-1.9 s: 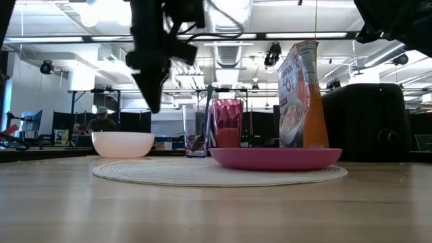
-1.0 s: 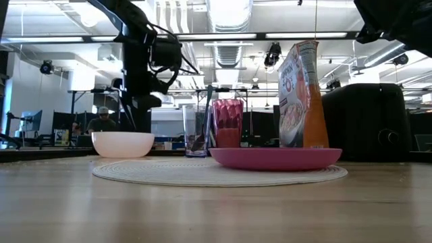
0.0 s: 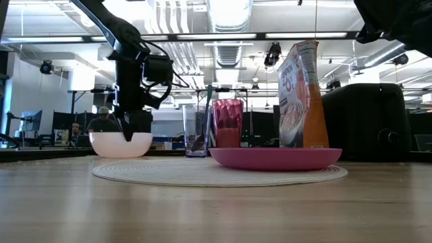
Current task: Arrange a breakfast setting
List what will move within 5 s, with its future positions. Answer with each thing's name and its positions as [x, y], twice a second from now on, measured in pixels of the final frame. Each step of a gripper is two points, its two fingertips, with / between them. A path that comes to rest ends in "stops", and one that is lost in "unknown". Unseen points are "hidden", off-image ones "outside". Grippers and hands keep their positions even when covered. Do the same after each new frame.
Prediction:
pale pink bowl: [121, 144] [123, 135] [135, 130] [157, 136] [163, 142] stops
robot's left gripper: [126, 140]/[127, 140] [124, 133]/[124, 133] [140, 110]/[140, 110] [159, 124]/[159, 124] [160, 129]/[160, 129] [159, 99]/[157, 99] [154, 29]/[152, 25] [125, 26]/[123, 25] [113, 38]/[112, 38] [116, 47]/[115, 46] [131, 49]/[131, 48]
robot's right gripper: outside outside outside outside outside outside outside outside outside [328, 10]/[326, 17] [311, 31]/[313, 40]

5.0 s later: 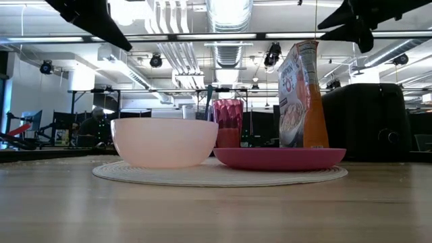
robot's left gripper: [131, 49]/[131, 48] [131, 53]/[131, 53] [130, 54]/[129, 54] [127, 57]/[127, 57] [124, 62]/[124, 62] [118, 70]/[117, 70] [109, 73]/[107, 73] [101, 77]/[99, 77] stops
robot's right gripper: [311, 31]/[313, 40] [300, 29]/[303, 36] [286, 5]/[287, 13] [261, 29]/[264, 33] [247, 52]/[248, 52] [230, 73]/[230, 72] [222, 85]/[223, 83] [224, 94]/[226, 92] [221, 102]/[223, 100] [222, 105]/[223, 103] [220, 105]/[220, 105]

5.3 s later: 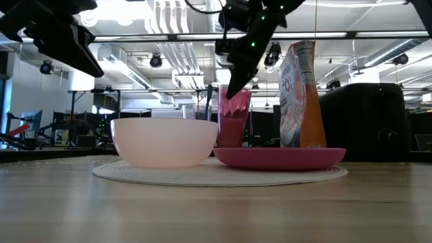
pink faceted tumbler: [232, 119] [228, 111] [228, 119] [226, 122] stops
robot's left gripper: [102, 75]/[100, 75] [110, 70]/[109, 69] [109, 71]/[107, 70] [109, 70]/[107, 69] [109, 68]/[106, 67] [105, 71]/[102, 70] [99, 75]/[97, 74] [99, 74]/[97, 74] [100, 75]/[98, 74] [103, 75]/[102, 74] [104, 75]/[102, 75]
robot's right gripper: [221, 93]/[221, 93] [216, 76]/[216, 76] [213, 86]/[213, 86] [212, 89]/[213, 90] [213, 63]/[214, 64] [254, 66]/[259, 65] [280, 87]/[290, 83] [290, 80]/[307, 75] [295, 79]/[315, 78] [300, 79]/[320, 83] [294, 82]/[312, 84]

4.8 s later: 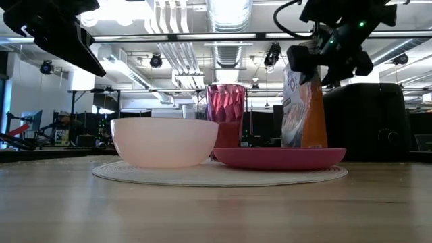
orange and white cereal bag: [304, 102] [302, 102] [303, 102] [290, 95] [299, 71] [316, 52] [336, 35] [336, 18] [322, 13] [309, 9] [292, 7]
robot's left gripper: [104, 75]/[103, 74] [104, 75]/[103, 75] [105, 75]/[103, 74] [105, 72]/[104, 71] [109, 66]/[109, 65] [111, 61]/[111, 60] [115, 57]/[116, 55] [118, 61]/[120, 58] [121, 71]/[123, 69] [120, 48]/[122, 47] [108, 43]/[110, 43]
robot's right gripper: [297, 83]/[316, 86] [296, 83]/[305, 85] [301, 85]/[302, 85] [291, 72]/[291, 72] [292, 37]/[292, 37] [300, 11]/[300, 11] outside outside outside outside outside

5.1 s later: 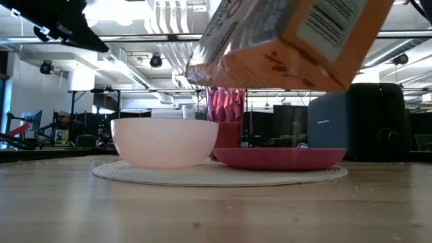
orange and white cereal bag: [287, 7] [257, 2] [227, 1] [200, 8] [153, 0] [156, 4] [160, 5] [164, 6] [169, 7] [169, 11] [171, 13]
robot's left gripper: [106, 49]/[108, 49] [104, 53]/[106, 53] [103, 55]/[104, 55] [101, 58]/[103, 58] [101, 57]/[103, 57] [99, 60]/[101, 60] stops

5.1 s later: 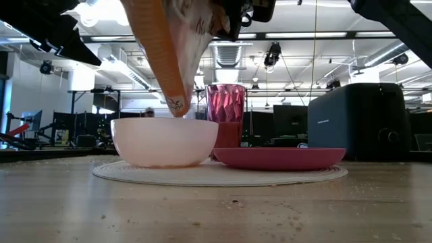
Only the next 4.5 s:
orange and white cereal bag: [171, 13] [168, 14] [165, 15] [164, 16] [161, 17] [158, 18] [160, 15] [158, 4] [186, 0] [234, 0]
robot's left gripper: [99, 63]/[100, 63] [99, 63]/[100, 63] [98, 63]/[100, 63] [98, 64]/[100, 64] [98, 64]/[100, 64] [98, 64]/[100, 64] [98, 64]/[100, 64] [98, 64]/[100, 64] [102, 60]/[103, 60] [125, 34]/[125, 31]

